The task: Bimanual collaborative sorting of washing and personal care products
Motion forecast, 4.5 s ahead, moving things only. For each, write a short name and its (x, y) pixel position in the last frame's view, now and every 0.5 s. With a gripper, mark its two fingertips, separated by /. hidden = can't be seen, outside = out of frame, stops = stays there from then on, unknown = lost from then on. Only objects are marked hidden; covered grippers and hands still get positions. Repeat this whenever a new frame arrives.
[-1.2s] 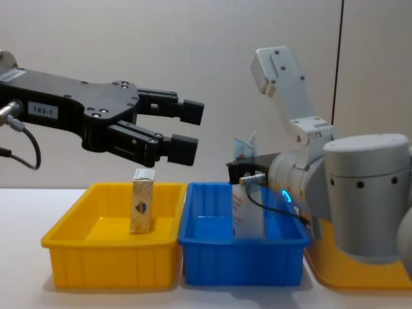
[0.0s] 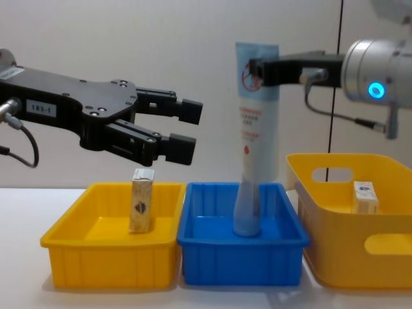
white and blue tube: (258, 109) (291, 82) (327, 85) (355, 115) (373, 152) (378, 182) (377, 207) (362, 206) (362, 207) (371, 209)
right gripper: (250, 68)/(254, 66) (283, 39)/(288, 38) (320, 45)/(325, 43) (344, 76)/(348, 75) (357, 112)/(361, 111) (358, 137)/(363, 135) (354, 151)/(360, 148) (339, 139)/(344, 136) (328, 106)/(332, 104) (319, 59)/(324, 57)

